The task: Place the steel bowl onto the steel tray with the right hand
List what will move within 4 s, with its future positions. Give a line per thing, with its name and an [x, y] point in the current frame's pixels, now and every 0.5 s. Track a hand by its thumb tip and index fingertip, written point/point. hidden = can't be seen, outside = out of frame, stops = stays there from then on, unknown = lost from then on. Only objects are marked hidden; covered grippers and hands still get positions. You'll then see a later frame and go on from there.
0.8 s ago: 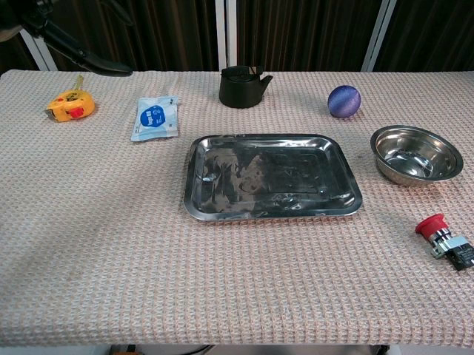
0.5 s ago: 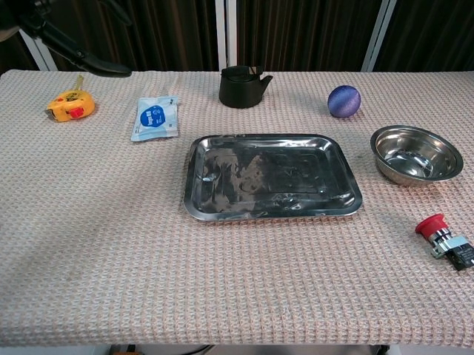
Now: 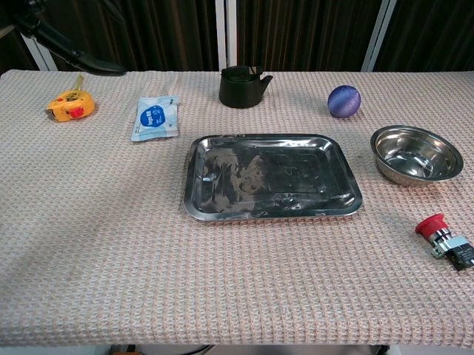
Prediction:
steel bowl: [416, 155] [416, 155] [416, 155] [416, 155] [410, 151] [392, 139] [318, 117] [267, 152] [268, 158]
left robot hand: [125, 72]/[123, 21] [76, 87]/[69, 16] [64, 91]/[56, 20] [56, 85]/[48, 16] [55, 87]/[46, 18] [47, 85]/[36, 15] outside outside outside
right robot hand: outside outside [473, 181]/[446, 124] [438, 188]/[417, 152] [434, 165]/[423, 145] [421, 139]/[417, 131] [351, 116]/[345, 108] [293, 156]/[287, 150] [301, 195]/[262, 138]

